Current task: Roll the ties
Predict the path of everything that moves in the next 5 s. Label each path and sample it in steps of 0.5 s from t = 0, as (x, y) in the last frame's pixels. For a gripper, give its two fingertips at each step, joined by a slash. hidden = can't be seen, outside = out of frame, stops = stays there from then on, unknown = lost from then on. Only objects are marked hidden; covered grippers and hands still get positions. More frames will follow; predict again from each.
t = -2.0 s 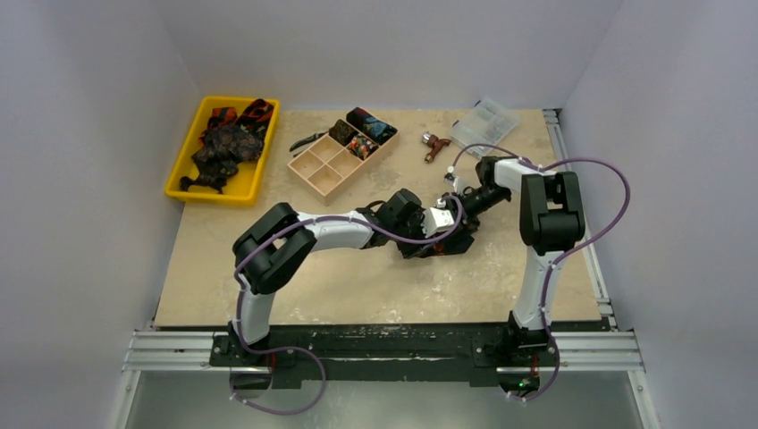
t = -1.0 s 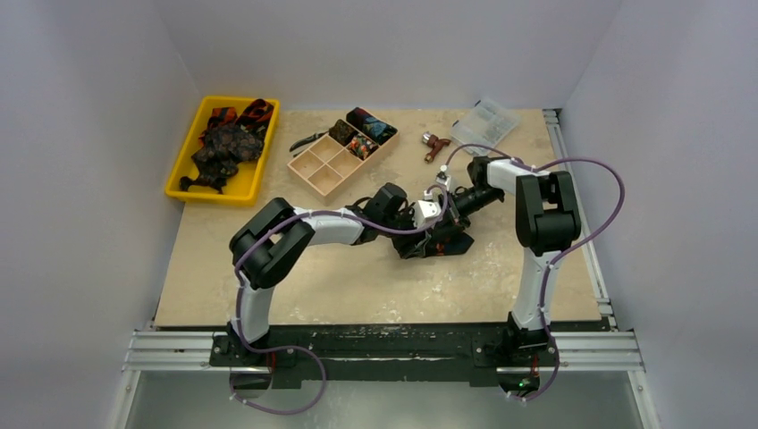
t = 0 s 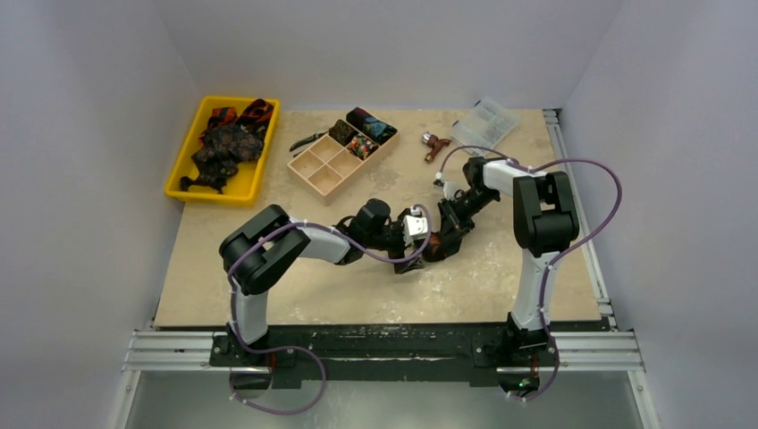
dark tie with red pattern: (437, 245) (438, 245) (435, 244) (431, 242) (430, 241) (428, 240) (427, 240) (426, 239) (426, 237) (421, 224) (406, 180)
robot's left gripper: (419, 239)/(424, 266) (429, 229)/(439, 256) (432, 243)/(437, 251) (426, 239)/(429, 248) (426, 240)/(428, 249) (426, 240)/(428, 249) (424, 238)/(427, 251) (424, 234)/(430, 260) (422, 234)/(429, 262) (381, 202)/(398, 225) (310, 169)/(338, 178)
robot's right gripper: (440, 248)/(440, 248) (441, 248)/(441, 248) (440, 248)/(440, 248) (449, 225)/(461, 227) (437, 227)/(449, 237) (432, 230)/(438, 240) (434, 235)/(434, 235) (433, 236)/(433, 236) (432, 237)/(432, 237) (432, 222)/(432, 222) (417, 178)/(417, 178)

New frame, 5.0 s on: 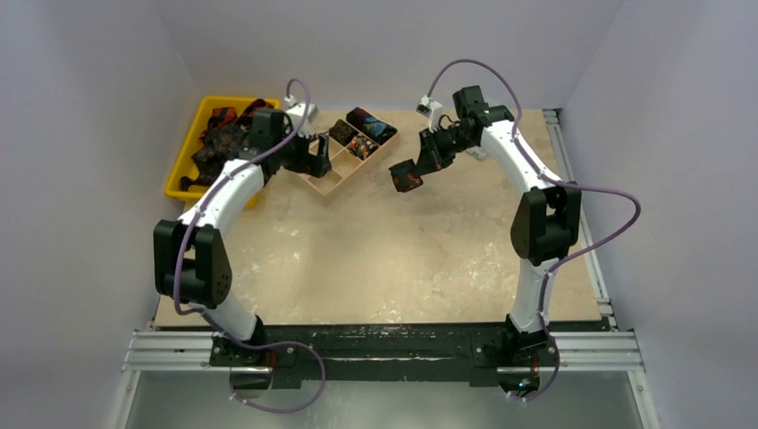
dark tie with red pattern: (405, 177) (389, 164) (384, 165) (383, 165) (379, 168) (374, 173) stops
wooden compartment box: (342, 153) (342, 154) (346, 160) (361, 167) stops
robot's left gripper: (303, 160)/(331, 168) (293, 148)/(304, 152) (301, 168)/(307, 170) (324, 189)/(330, 191) (303, 175)/(322, 175) (282, 170)/(308, 167) (276, 169)/(301, 164) (275, 172)/(300, 167) (272, 164)/(298, 163) (326, 179)/(348, 199) (327, 219)/(350, 235)
robot's right gripper: (414, 175)/(414, 175) (395, 162)/(395, 162) (390, 163)/(390, 163) (390, 164)/(390, 164) (384, 166)/(384, 166) (378, 173)/(378, 173) (375, 178)/(375, 178) (371, 181)/(372, 174) (358, 160)/(366, 139) (436, 145)/(462, 130) (449, 170)/(477, 158)

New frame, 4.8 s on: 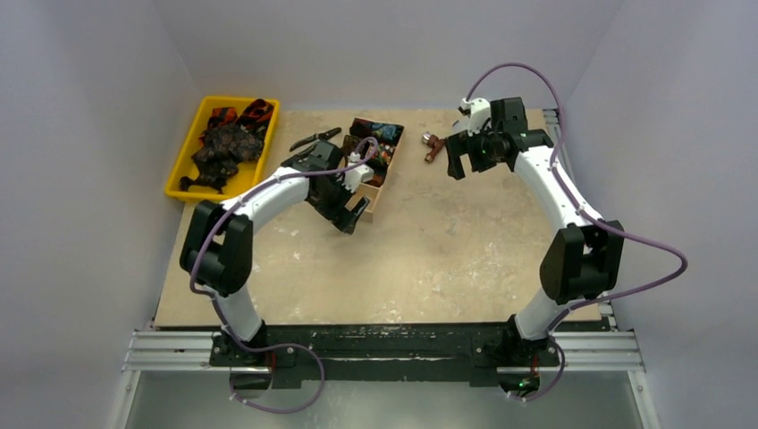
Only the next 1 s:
robot's left gripper: (330, 214)/(352, 232) (321, 177)/(346, 188) (280, 142)/(311, 154)
robot's right gripper: (449, 172)/(476, 160) (449, 170)/(476, 159) (464, 158)/(494, 149)

